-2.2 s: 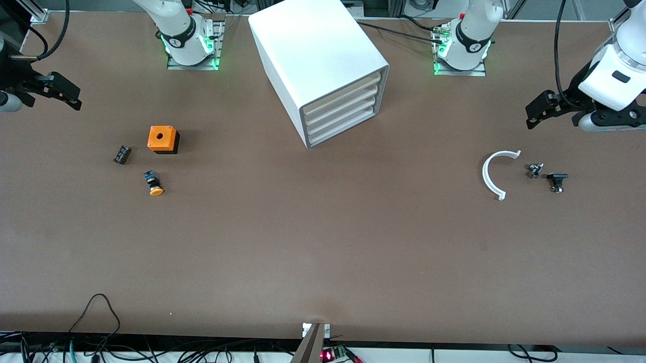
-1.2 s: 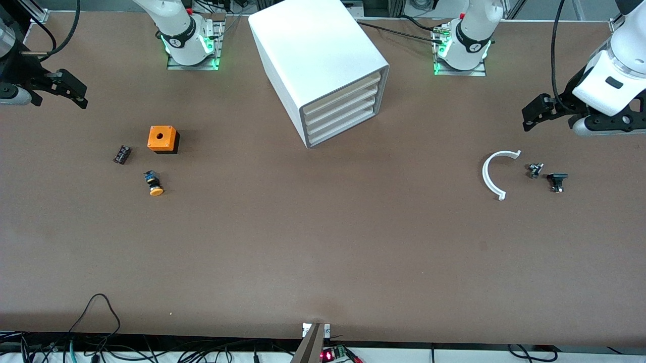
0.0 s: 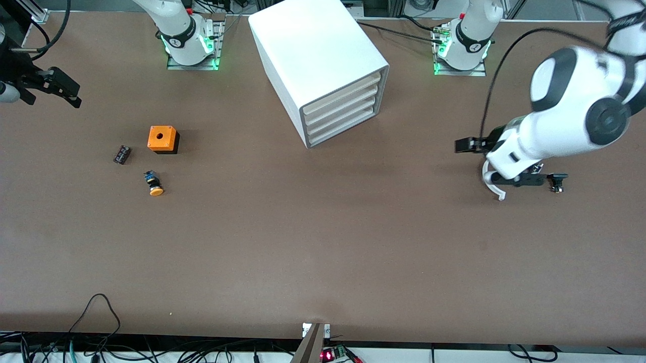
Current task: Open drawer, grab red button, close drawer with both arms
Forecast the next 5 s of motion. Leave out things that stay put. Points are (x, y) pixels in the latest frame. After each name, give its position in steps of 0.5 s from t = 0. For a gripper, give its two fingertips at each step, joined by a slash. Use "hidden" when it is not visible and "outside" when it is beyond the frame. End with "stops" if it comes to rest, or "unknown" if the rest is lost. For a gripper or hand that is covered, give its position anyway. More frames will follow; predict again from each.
white drawer: (323, 66) (323, 66) (323, 66) (323, 66) (323, 66) (330, 78) (344, 103) (354, 121) stops
red push button: hidden hidden hidden hidden hidden hidden (348, 114) (355, 126) stops
robot's left gripper: (455, 149)/(486, 150) (386, 143)/(409, 143) (355, 121)/(373, 125) (348, 103)/(363, 108) (349, 95)/(362, 102) (351, 94)/(355, 96) (367, 119)/(369, 120) (386, 150)/(391, 152) (414, 168)/(425, 173) (458, 173)/(476, 183) (530, 144)/(563, 158)
robot's right gripper: (35, 102)/(77, 105) (41, 102)/(82, 105) (55, 106)/(94, 108) (71, 110)/(106, 112) (94, 120)/(129, 119) (122, 124)/(157, 119) (156, 137)/(190, 126) (206, 155)/(238, 140) (266, 155)/(291, 129) (339, 136)/(351, 106) (344, 137)/(345, 107)

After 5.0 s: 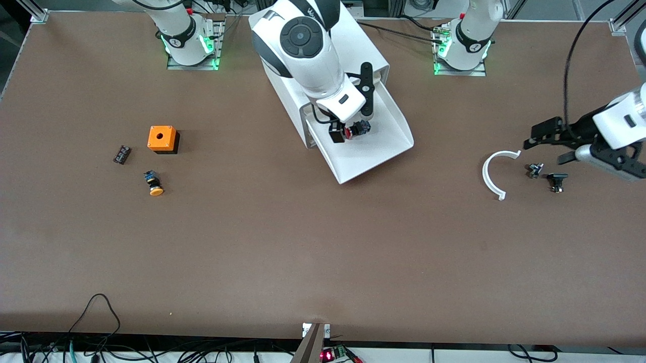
red push button: (356, 129) (356, 129) (356, 129) (356, 129) (356, 129) (357, 129) (359, 131) (359, 133) (341, 147) (280, 178) (224, 194)
robot's left gripper: (525, 146)/(556, 160) (548, 123)/(587, 133) (553, 110)/(596, 113) (550, 118)/(594, 120) (549, 122)/(592, 125) (550, 123)/(593, 126) (551, 123)/(594, 126) (551, 123)/(594, 126) (551, 124)/(594, 126) (550, 126)/(593, 128) (542, 145)/(583, 144)
robot's right gripper: (343, 138)/(343, 107) (354, 145)/(353, 115) (354, 146)/(353, 118) (355, 147)/(353, 119) (356, 146)/(353, 119) (355, 146)/(351, 125) (357, 140)/(355, 128) (357, 141)/(355, 129) (349, 146)/(350, 134) (267, 188)/(278, 175) (215, 196)/(229, 191)

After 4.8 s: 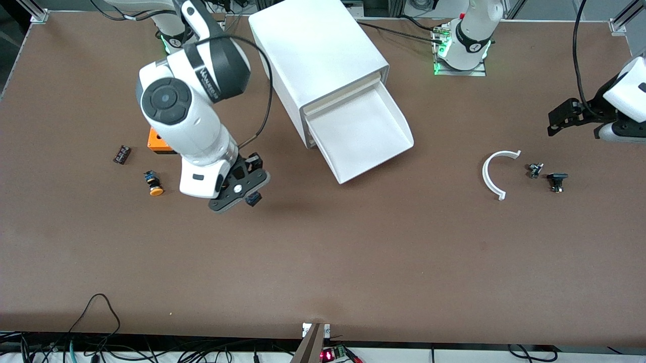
white drawer: (355, 124) (355, 124) (355, 124) (355, 124) (349, 112) (333, 84) (323, 66) stops
red push button: (247, 195) (201, 192) (198, 186) (197, 181) stops
robot's left gripper: (550, 133)/(592, 135) (514, 162)/(551, 158) (445, 189)/(474, 179) (398, 188)/(422, 175) (370, 162)/(395, 154) (353, 134)/(379, 129) (343, 117)/(370, 115) (363, 141)/(389, 135) (426, 154)/(458, 146) (527, 139)/(568, 136) (537, 128)/(579, 129)
robot's right gripper: (238, 194)/(251, 186) (191, 188)/(205, 186) (187, 180)/(199, 179) (188, 180)/(200, 179) (184, 180)/(204, 177) (157, 173)/(188, 173) (120, 158)/(158, 159) (55, 144)/(95, 151) (25, 123)/(66, 132) (20, 125)/(61, 131) (29, 117)/(69, 122)

